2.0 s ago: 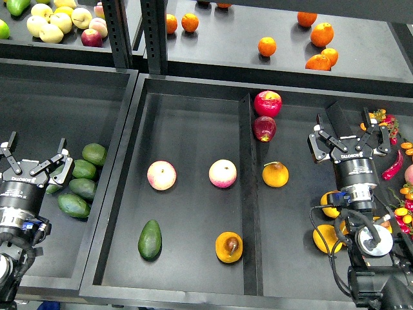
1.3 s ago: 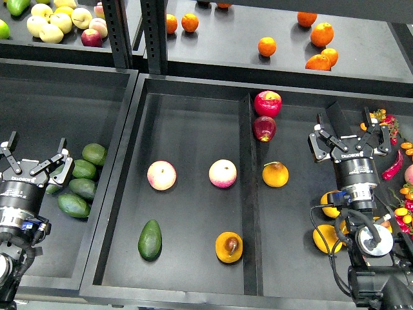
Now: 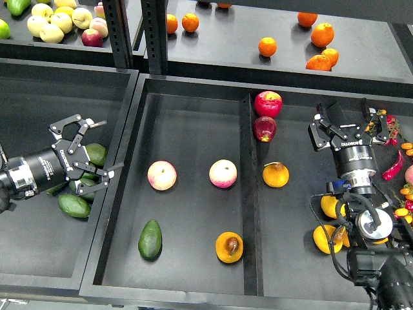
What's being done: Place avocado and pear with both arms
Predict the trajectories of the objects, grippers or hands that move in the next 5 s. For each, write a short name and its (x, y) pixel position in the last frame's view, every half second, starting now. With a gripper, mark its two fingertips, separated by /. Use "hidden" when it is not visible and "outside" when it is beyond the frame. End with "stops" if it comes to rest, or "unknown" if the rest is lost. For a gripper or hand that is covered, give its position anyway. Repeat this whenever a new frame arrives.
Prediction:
dark green avocado: (150, 240) (150, 240) (150, 240) (150, 240) (150, 240) (150, 240) (150, 240) (151, 240) (160, 236) (137, 187) (87, 171)
robot's left gripper: (111, 132)/(122, 172) (134, 202)/(111, 230) (155, 208)/(127, 226) (149, 212)/(120, 228) (153, 217)/(123, 231) (150, 224)/(121, 238) (155, 235)/(125, 248) (162, 239)/(142, 248) (165, 236)/(155, 242) (140, 182)/(130, 189) (78, 165)/(67, 175)
robot's right gripper: (361, 106)/(321, 109) (361, 103)/(321, 107) (362, 103)/(322, 107) (363, 103)/(322, 106) (364, 100)/(323, 103) stops

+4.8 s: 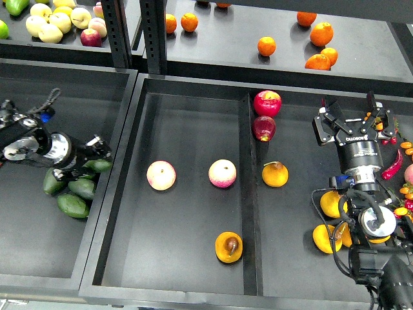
dark green avocado: (95, 164) (76, 182) (69, 192) (61, 192) (51, 200) (48, 205) stops
green avocado: (74, 205) (74, 206) (74, 207) (73, 206) (73, 213) (73, 219) stops
robot's left gripper: (99, 161)/(88, 170) (73, 184)/(61, 195) (80, 188)/(61, 205) (83, 182)/(58, 205) (82, 173)/(58, 197) (82, 162)/(59, 187) (81, 156)/(57, 181) (82, 154)/(59, 179) (85, 154)/(63, 179) (87, 156)/(64, 181) (88, 157)/(65, 182)
robot's right gripper: (367, 99)/(326, 103) (366, 99)/(326, 103) (363, 100)/(323, 104) (325, 104)/(289, 118) (293, 150)/(282, 185) (273, 195)/(279, 229) (248, 219)/(259, 253) (245, 236)/(258, 270) (241, 234)/(253, 267) (235, 231)/(243, 258) (237, 232)/(242, 251)

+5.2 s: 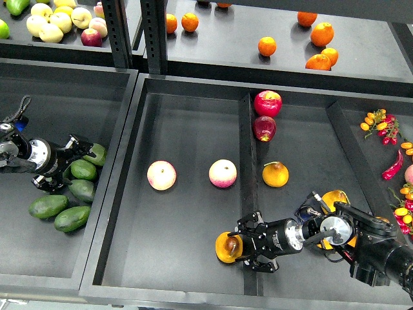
yellow pear with brown top: (229, 247) (226, 243) (221, 236) (244, 215) (282, 229) (288, 241) stops
robot's left gripper: (87, 158)/(65, 183) (87, 159)/(65, 184) (86, 159)/(63, 184) (86, 159)/(63, 184) (89, 159)/(67, 184) (89, 159)/(66, 184) (99, 140)/(82, 169) (125, 96)/(129, 132) (118, 77)/(139, 109) (66, 74)/(103, 91) (33, 88)/(75, 98)
robot's right gripper: (235, 234)/(239, 250) (232, 237)/(234, 247) (232, 204)/(232, 214) (283, 189)/(283, 199) (302, 230)/(303, 241) (304, 228)/(305, 250) (321, 193)/(318, 223) (321, 133)/(306, 164) (287, 99)/(260, 123) (325, 68)/(289, 76) (357, 76)/(318, 79)

